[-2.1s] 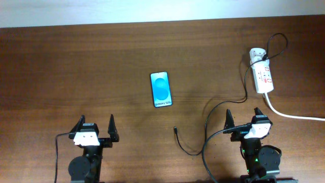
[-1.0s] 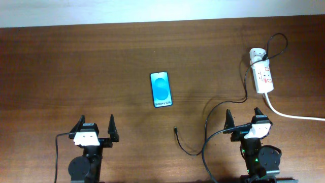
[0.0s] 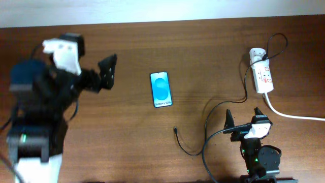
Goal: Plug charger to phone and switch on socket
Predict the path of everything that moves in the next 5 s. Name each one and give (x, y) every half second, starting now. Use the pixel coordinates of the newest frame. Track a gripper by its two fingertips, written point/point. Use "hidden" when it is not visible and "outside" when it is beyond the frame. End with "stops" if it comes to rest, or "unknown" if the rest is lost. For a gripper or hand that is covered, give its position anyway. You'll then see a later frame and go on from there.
robot's left gripper: (84, 50)/(115, 55) (128, 54)/(154, 51) (146, 83)/(168, 78) (151, 89)/(173, 85) (150, 90)/(171, 87) (150, 89)/(171, 86) (151, 92)/(169, 89) (145, 89)/(162, 86) (145, 81)/(162, 78) (146, 86)/(167, 85) (146, 89)/(167, 90)

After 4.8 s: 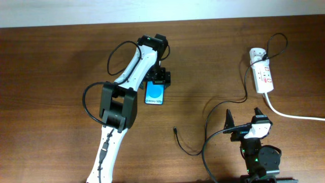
blue-screen smartphone: (155, 87) (156, 87) (147, 77) (152, 59) (152, 48) stops
robot's left gripper: (144, 89)/(166, 88) (149, 88)/(166, 89) (140, 79)/(157, 78) (155, 66)/(163, 52) (152, 53)/(152, 35) stops
robot's right gripper: (228, 110)/(255, 108) (228, 110)/(255, 108) (228, 110)/(255, 108) (228, 110)/(255, 108) (228, 110)/(255, 108) (228, 110)/(255, 108) (228, 110)/(255, 108) (228, 110)/(255, 108) (223, 110)/(249, 106) (211, 98)/(233, 84) (153, 61)/(179, 54)

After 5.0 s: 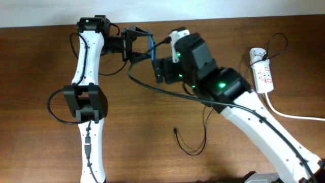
blue-screen smartphone: (152, 46) hidden hidden hidden hidden (156, 51) (157, 51) (157, 51) hidden hidden (130, 43)
robot's left gripper: (152, 53)/(152, 34) (152, 54)/(152, 34) (152, 54)/(152, 34) (152, 53)/(151, 28) (151, 50)/(152, 29) (152, 45)/(152, 32) (158, 47)/(159, 36) (158, 44)/(158, 37) (158, 42)/(158, 40) (148, 36)/(148, 36) (126, 42)/(127, 42)
robot's right gripper: (153, 61)/(179, 54) (143, 52)/(160, 49) (147, 50)/(154, 49) (154, 48)/(155, 48) (160, 48)/(160, 49) (160, 47)/(160, 48) (160, 49)/(160, 49) (161, 48)/(161, 49) (156, 38)/(159, 56) (200, 64)/(226, 74) (196, 104)/(221, 106)

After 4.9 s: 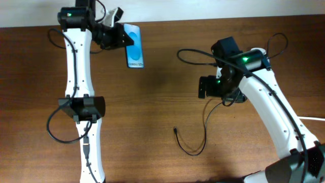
blue-screen smartphone: (134, 46) (115, 33) (119, 68) (125, 65) (129, 64) (132, 62) (139, 47) (152, 44) (157, 46) stops
black charger cable: (227, 101) (227, 101) (227, 101) (227, 101) (227, 101) (227, 100) (224, 92) (221, 86) stops
robot's left gripper: (133, 43)/(134, 43) (115, 33)/(116, 32) (118, 65)/(118, 64) (128, 61)/(128, 61) (128, 61)/(128, 61) (128, 61)/(128, 61) (139, 40)/(140, 40) (151, 40)/(151, 40) (155, 41)/(155, 41) stops
robot's right gripper: (202, 95)/(228, 98) (176, 120)/(199, 120) (179, 125)/(193, 125) (175, 134)/(182, 136) (175, 137)/(178, 137) (176, 136)/(176, 136) (172, 92)/(172, 92) (165, 88)/(165, 88) stops

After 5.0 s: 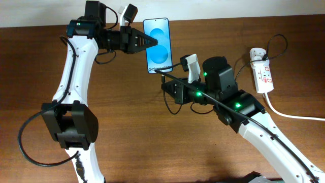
blue-screen smartphone: (157, 46) (158, 44) (158, 44) (158, 44) (157, 44) (157, 44) (157, 44) (157, 44) (157, 43) (157, 44) (152, 55)
robot's right gripper: (163, 86)/(163, 86) (160, 86)/(160, 86) (160, 84)/(160, 84) (160, 84)/(160, 84) (160, 84)/(160, 84) (162, 83)/(162, 83) (162, 83)/(162, 83) (161, 83)/(161, 83) (161, 81)/(161, 81) (161, 80)/(162, 80) (159, 86)/(175, 85)

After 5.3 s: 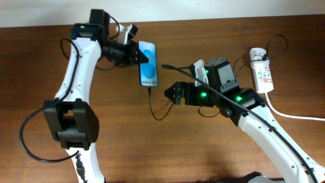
blue-screen smartphone: (148, 64) (151, 72) (161, 84) (162, 87) stops
robot's left gripper: (147, 61)/(147, 60) (150, 70)/(150, 69) (162, 83)/(162, 83) (157, 86)/(162, 83) (129, 80)/(147, 74) (97, 50)/(122, 45) stops
robot's right gripper: (166, 93)/(186, 95) (168, 94)/(188, 96) (168, 96)/(188, 99) (168, 97)/(188, 100) (201, 101)/(223, 110) (273, 65)/(295, 79) (275, 68)/(295, 80) (269, 69)/(288, 80) (267, 67)/(285, 79) stops

